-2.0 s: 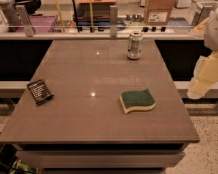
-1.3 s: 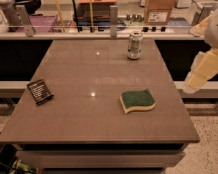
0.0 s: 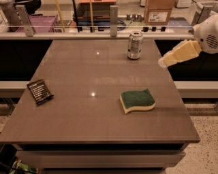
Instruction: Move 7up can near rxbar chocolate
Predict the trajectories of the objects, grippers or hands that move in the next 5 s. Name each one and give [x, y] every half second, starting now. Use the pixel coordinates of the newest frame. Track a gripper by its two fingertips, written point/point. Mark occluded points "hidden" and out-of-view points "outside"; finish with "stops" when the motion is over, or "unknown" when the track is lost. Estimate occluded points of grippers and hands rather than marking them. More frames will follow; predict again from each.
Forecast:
robot gripper: [160, 63]/[193, 28] [154, 59]/[188, 29] [150, 57]/[183, 29] [145, 55]/[179, 30] [142, 52]/[174, 29] [140, 51]/[171, 32] [136, 49]/[166, 33] [131, 49]/[159, 32] [127, 49]/[153, 33] [126, 49]/[147, 35] [125, 45]/[137, 37]

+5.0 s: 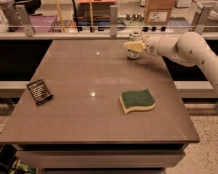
silver 7up can: [135, 45] [134, 45] [134, 45] [130, 44] [125, 42] [114, 45] [101, 51] [92, 61] [83, 68] [78, 70] [72, 72]
robot gripper: [125, 45]/[137, 37] [126, 44]/[134, 38] [125, 44]/[133, 38] [121, 43]/[129, 37] [116, 41]/[124, 35] [105, 44]/[113, 37] [91, 51]/[100, 42] [81, 62]/[90, 51] [72, 70]/[82, 58] [66, 72]/[76, 60] [60, 75]/[70, 62]

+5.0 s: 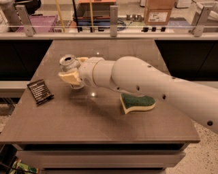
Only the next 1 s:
silver 7up can: [72, 72] [67, 72] [64, 73]
robot gripper: [60, 75]/[70, 62] [54, 74]/[64, 61] [50, 75]/[61, 63]

